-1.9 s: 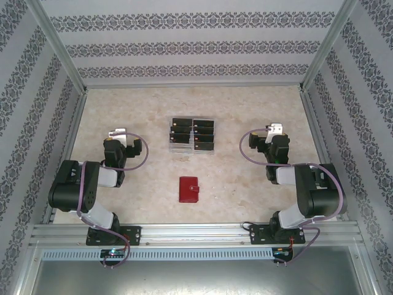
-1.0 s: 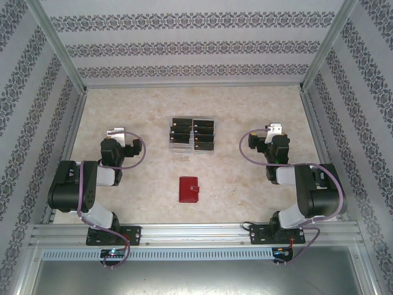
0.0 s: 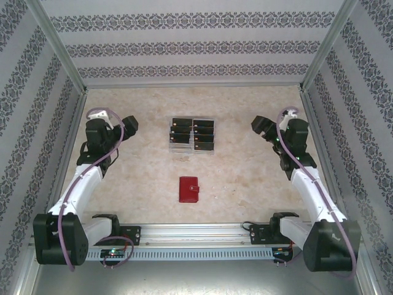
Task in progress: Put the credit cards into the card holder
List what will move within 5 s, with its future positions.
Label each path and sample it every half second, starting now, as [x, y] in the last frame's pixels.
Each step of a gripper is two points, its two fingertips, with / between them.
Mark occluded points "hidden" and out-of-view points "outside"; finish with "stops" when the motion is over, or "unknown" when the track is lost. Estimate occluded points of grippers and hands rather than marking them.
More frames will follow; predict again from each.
clear acrylic rack with black cards: [192, 135] [192, 135] [192, 135] [195, 134] [204, 134] [218, 133] [229, 132] stops
black credit card: [179, 139] [179, 139] [180, 138] [183, 137] [192, 135] [206, 133] [217, 131] stops
robot's left gripper: [115, 127]/[133, 119] [151, 131]/[166, 122] [166, 128]/[180, 119] [175, 126]/[189, 117] [183, 119]/[197, 111] [202, 118]/[216, 111] [209, 119]/[224, 112] [184, 116]/[198, 107] [153, 141]/[170, 134] [142, 166]/[160, 158] [142, 165]/[160, 157]
robot's right gripper: [255, 119]/[268, 126] [213, 135]/[227, 141] [207, 134]/[221, 140] [205, 133]/[219, 140] [211, 128]/[224, 136] [229, 127]/[241, 137] [242, 126]/[255, 139] [232, 133]/[246, 139] [198, 180]/[211, 178] [187, 184]/[197, 182] [188, 189]/[196, 187]

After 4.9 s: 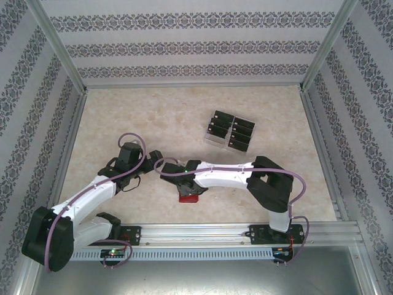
red card holder wallet: [189, 189] [189, 189] [192, 181] [190, 177] [189, 173] [188, 171] [190, 171] [192, 173] [190, 174] [191, 176] [193, 177]
robot's left gripper: [142, 165]/[160, 157] [142, 165]/[160, 157] [149, 167]/[166, 160] [164, 162]/[177, 153] [172, 164]/[183, 156] [180, 163]/[184, 159] [182, 162]/[184, 161] [176, 159]/[185, 154] [176, 162]/[185, 158] [174, 168]/[183, 164] [174, 169]/[181, 166]
robot's right gripper: [188, 189]/[196, 186] [193, 187]/[193, 187] [196, 179]/[196, 178] [196, 174]/[196, 174] [193, 169]/[193, 169] [192, 168]/[193, 168] [206, 166]/[207, 166] [201, 165]/[201, 165] [198, 161]/[198, 161] [210, 169]/[210, 169] [209, 172]/[216, 173]

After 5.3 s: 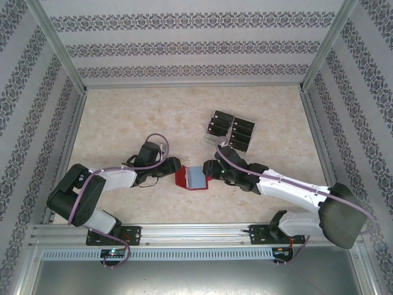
robot's left gripper: [173, 168]/[181, 165] [164, 168]/[175, 165] [162, 164]/[173, 163] [173, 158]/[184, 154] [175, 172]/[185, 168] [176, 169]/[187, 166] [175, 167]/[186, 164] [172, 164]/[183, 160] [171, 166]/[182, 163] stops
robot's right gripper: [205, 167]/[212, 169] [192, 176]/[193, 176] [194, 178]/[195, 178] [194, 178]/[195, 178] [199, 177]/[202, 177] [200, 178]/[203, 179] [189, 176]/[194, 177] [185, 176]/[193, 177] [190, 167]/[200, 169] [192, 173]/[202, 175] [187, 173]/[197, 175]

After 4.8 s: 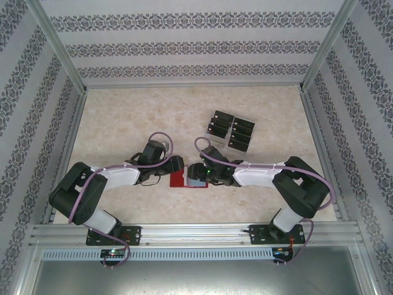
robot's left gripper: [171, 167]/[182, 164] [171, 166]/[182, 163] [172, 166]/[182, 162] [166, 162]/[178, 158] [154, 158]/[165, 152] [157, 161]/[168, 155] [158, 164]/[170, 158] stops
robot's right gripper: [190, 173]/[200, 176] [184, 174]/[193, 176] [179, 176]/[189, 177] [175, 172]/[185, 174] [172, 169]/[182, 170] [190, 165]/[201, 168] [191, 170]/[202, 172] [192, 170]/[203, 172] [190, 168]/[201, 170] [187, 169]/[198, 171] [179, 169]/[189, 171]

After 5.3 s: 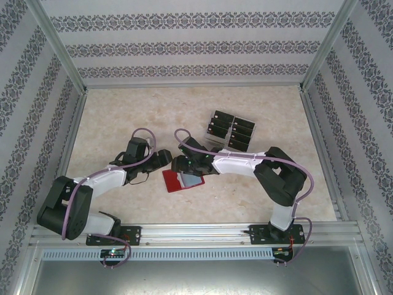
robot's left gripper: [160, 163]/[171, 157] [159, 161]/[171, 155] [159, 161]/[171, 155] [159, 162]/[171, 157] [159, 163]/[170, 158] [160, 164]/[171, 159] [160, 164]/[171, 159] [160, 164]/[171, 159] [160, 165]/[171, 159] [160, 164]/[171, 158] [143, 154]/[154, 147]
robot's right gripper: [175, 167]/[185, 169] [178, 168]/[189, 169] [181, 169]/[192, 170] [182, 172]/[195, 172] [178, 176]/[191, 176] [171, 175]/[183, 175] [184, 171]/[197, 171] [185, 175]/[197, 175] [181, 177]/[193, 176] [175, 175]/[188, 174] [161, 178]/[174, 176]

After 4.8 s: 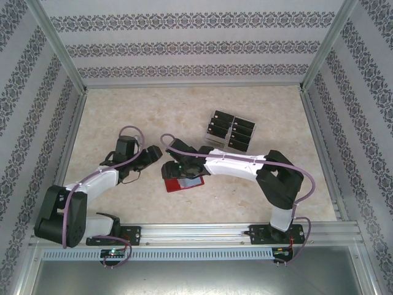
black credit card: [217, 131] hidden hidden hidden hidden hidden hidden hidden hidden hidden [190, 161]
robot's left gripper: [150, 160]/[161, 153] [143, 155]/[154, 148] [160, 167]/[172, 163] [158, 180]/[172, 178] [158, 180]/[172, 178] [158, 180]/[172, 178] [158, 180]/[172, 178] [158, 180]/[173, 178] [157, 179]/[172, 178] [151, 167]/[166, 166] [157, 175]/[173, 176]
robot's right gripper: [166, 175]/[179, 174] [161, 180]/[174, 179] [198, 139]/[210, 139] [211, 139]/[216, 136] [213, 140]/[218, 136] [213, 141]/[218, 137] [215, 141]/[217, 140] [215, 136]/[215, 136] [203, 132]/[203, 132] [196, 164]/[196, 164] [192, 162]/[193, 162]

